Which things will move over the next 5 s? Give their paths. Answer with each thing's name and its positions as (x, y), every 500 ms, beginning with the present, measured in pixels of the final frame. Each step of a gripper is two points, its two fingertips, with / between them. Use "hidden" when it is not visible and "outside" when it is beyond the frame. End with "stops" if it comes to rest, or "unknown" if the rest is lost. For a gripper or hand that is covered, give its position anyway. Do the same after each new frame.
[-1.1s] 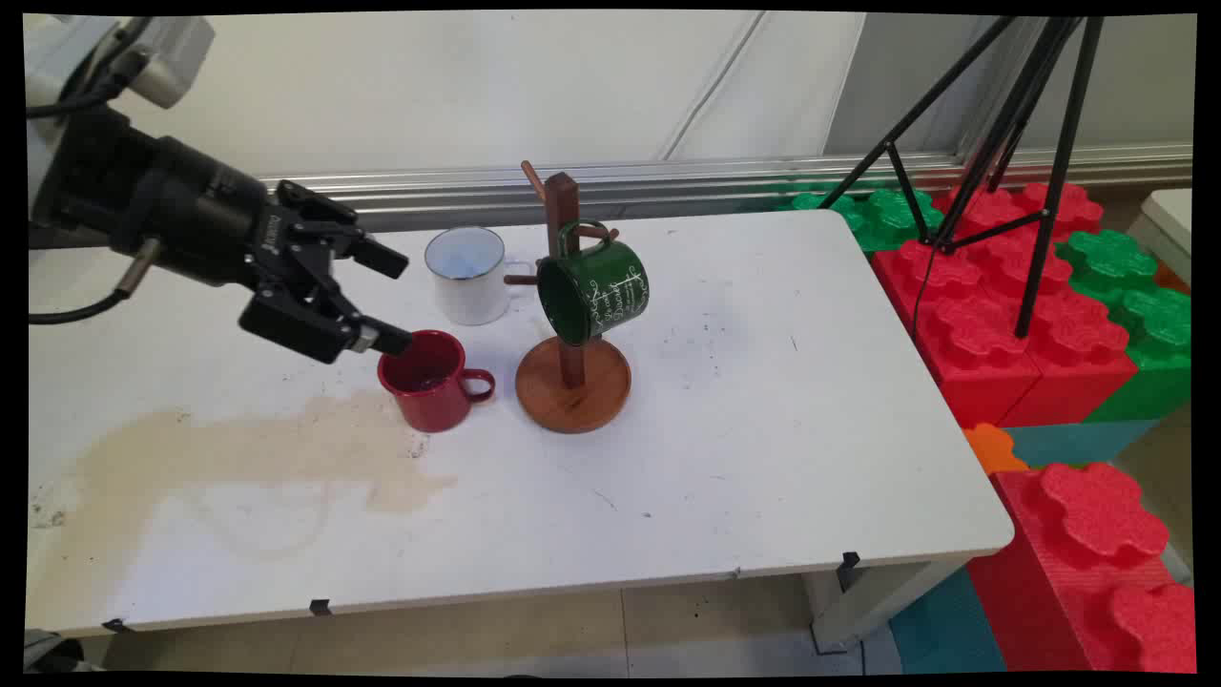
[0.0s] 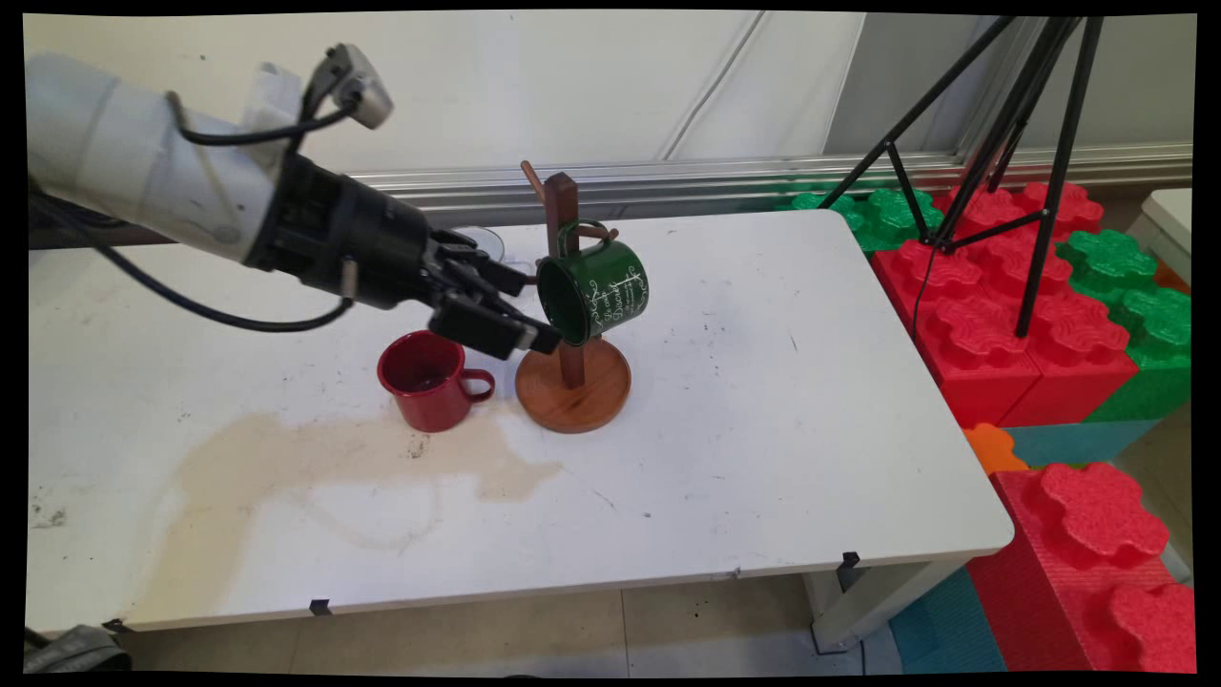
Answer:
green mug with white print: (593, 288) (596, 285) (598, 282) (593, 282) (588, 279) (585, 274) (594, 273) (590, 293) (534, 328) (439, 362) (330, 385)
black robot gripper: (532, 284)/(557, 343) (564, 282)/(592, 340) (596, 280)/(627, 337) (609, 286)/(640, 329) (600, 298)/(613, 315) (598, 295)/(606, 308) (604, 297)/(611, 311) (596, 321)/(599, 335) (532, 361)/(530, 376) (429, 395)/(423, 408) (315, 418)/(309, 431)

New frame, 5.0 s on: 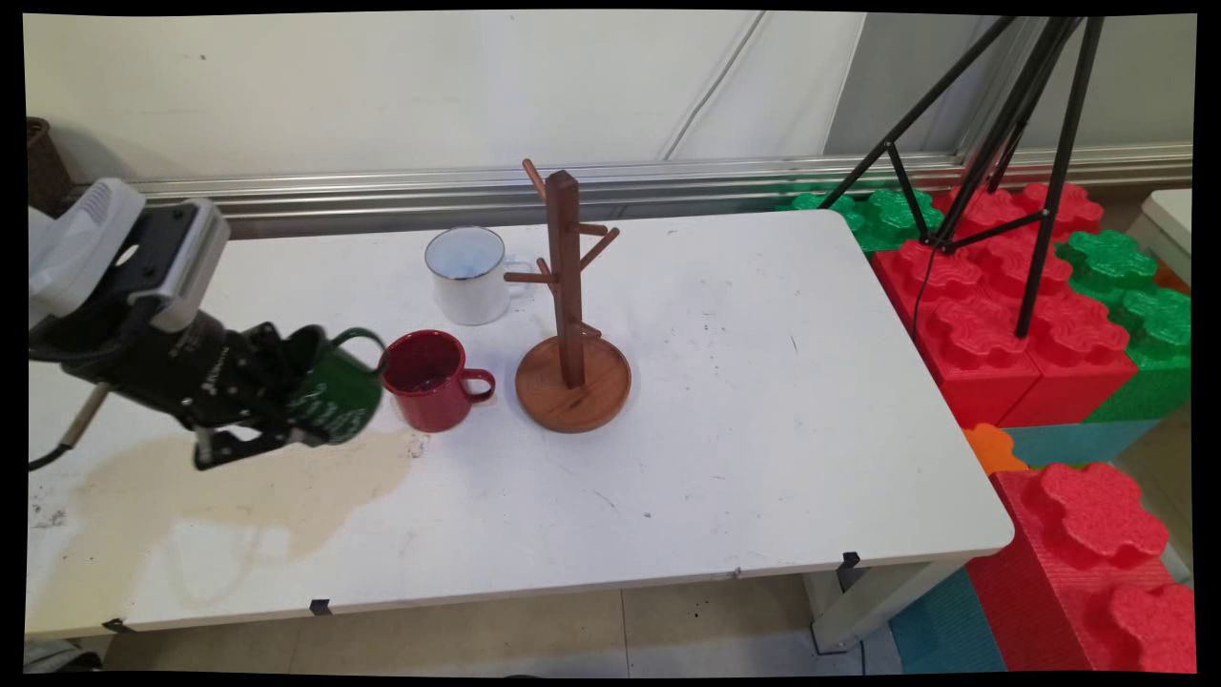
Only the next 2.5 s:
green mug with white print: (330, 385) (280, 390) (275, 405) (289, 421) (304, 431) (313, 441)
black robot gripper: (315, 418)/(309, 431) (272, 419)/(267, 432) (267, 434)/(261, 447) (282, 451)/(276, 462) (299, 461)/(293, 473) (307, 469)/(301, 481)

